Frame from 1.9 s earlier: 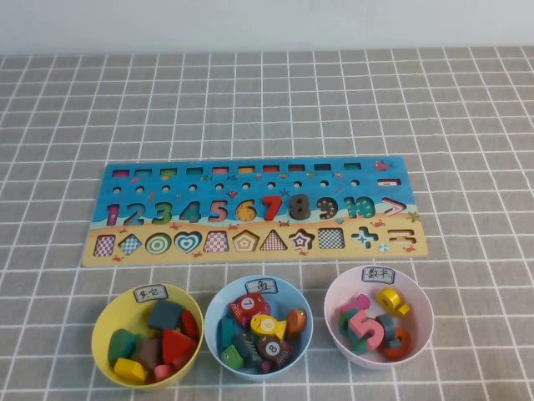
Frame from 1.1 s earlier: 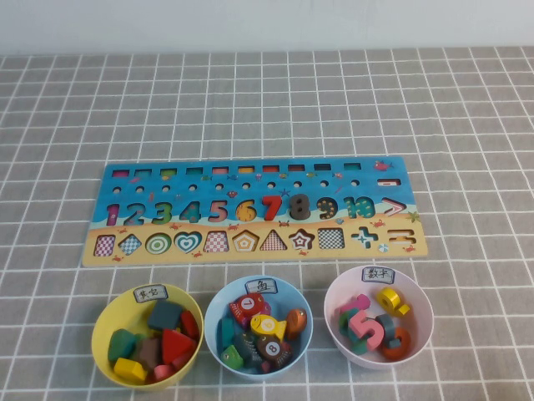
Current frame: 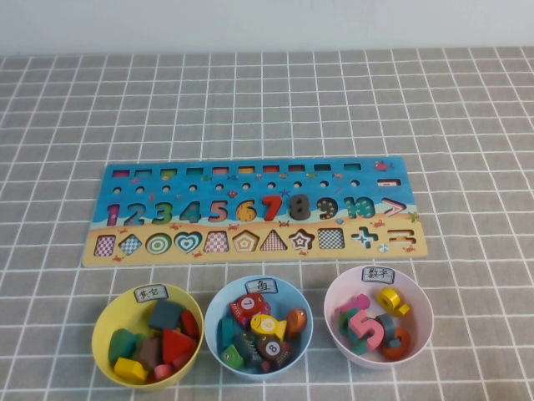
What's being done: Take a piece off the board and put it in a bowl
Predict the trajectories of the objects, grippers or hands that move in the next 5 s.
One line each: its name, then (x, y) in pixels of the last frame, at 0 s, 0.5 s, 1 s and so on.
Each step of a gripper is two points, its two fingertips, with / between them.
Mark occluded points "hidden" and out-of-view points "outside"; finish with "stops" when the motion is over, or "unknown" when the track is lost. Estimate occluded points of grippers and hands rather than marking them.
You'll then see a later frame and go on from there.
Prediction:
robot's right gripper: outside outside outside outside (440, 221)/(440, 221) (317, 207)/(317, 207) (284, 187)/(304, 186) (288, 189)/(314, 186) (288, 204)/(312, 201) (294, 204)/(313, 200) (295, 204)/(313, 200)

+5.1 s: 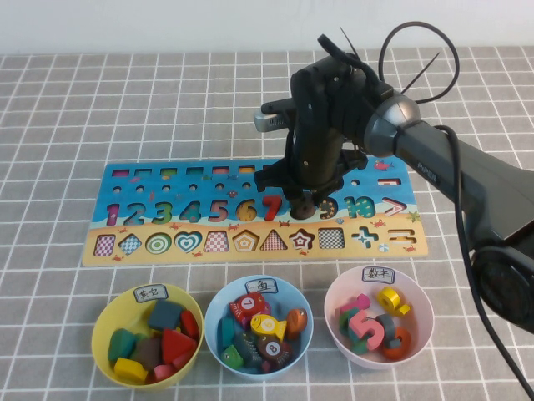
brown number 8 piece: (303, 206) (298, 183) (294, 160) (358, 202) (402, 286) (401, 330) (387, 335) (381, 324) (374, 312) (376, 309) (375, 308)
robot's right gripper: (295, 204)/(313, 200) (282, 174)/(301, 171) (274, 158)/(294, 154) (340, 185)/(364, 181) (396, 276)/(423, 273) (382, 319)/(407, 318) (375, 325)/(399, 324) (369, 322)/(393, 320) (361, 308)/(385, 306) (366, 300)/(390, 298) (362, 306)/(396, 303)

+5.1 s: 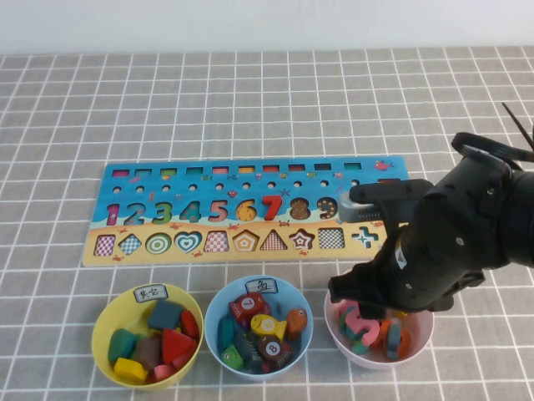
robot's right gripper: (365, 309)/(400, 305) (411, 337)/(415, 335) (444, 372)/(445, 372) (427, 370)/(427, 370) (424, 342)/(424, 342) outside outside outside outside outside outside

